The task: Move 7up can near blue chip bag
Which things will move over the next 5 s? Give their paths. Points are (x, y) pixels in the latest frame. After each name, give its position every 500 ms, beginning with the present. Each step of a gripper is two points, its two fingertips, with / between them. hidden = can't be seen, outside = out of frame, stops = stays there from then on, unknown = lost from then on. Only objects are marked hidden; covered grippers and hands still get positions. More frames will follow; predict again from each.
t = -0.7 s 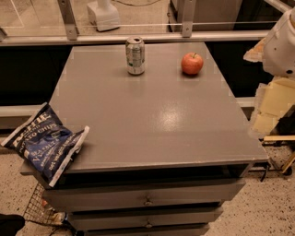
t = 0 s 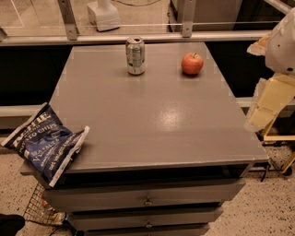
white gripper with yellow fingers: (248, 128)/(248, 50) (231, 100)/(246, 37) (214, 71)/(245, 24) (208, 47)/(241, 6) (196, 54)/(230, 12) (177, 62)/(210, 21) (155, 65)/(186, 27) (143, 63)/(175, 27) (135, 61)/(168, 29) (126, 63)/(158, 35) (115, 62)/(144, 41)

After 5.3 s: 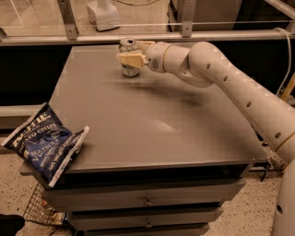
silver 7up can: (130, 58) (127, 58) (126, 58) (122, 61) (115, 71) (109, 80) (102, 110) (105, 139) (124, 145) (133, 132) (126, 125)
white gripper with yellow fingers: (118, 57)/(130, 44) (117, 55)/(125, 45) (116, 54)/(124, 45) (112, 58)/(121, 47) (104, 69)/(115, 55) (96, 79)/(109, 62) (88, 113)/(103, 90) (89, 146)/(107, 116) (107, 154)/(130, 122) (119, 139)/(137, 110) (113, 130)/(129, 105)

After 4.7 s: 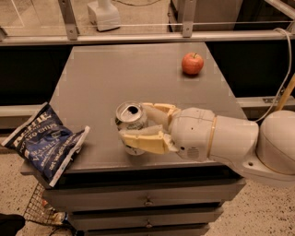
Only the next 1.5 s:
silver 7up can: (133, 128) (122, 124) (117, 123) (115, 123)
white gripper with yellow fingers: (119, 134)/(136, 106) (110, 128)/(125, 104) (106, 126)/(120, 103) (104, 126)/(118, 103)

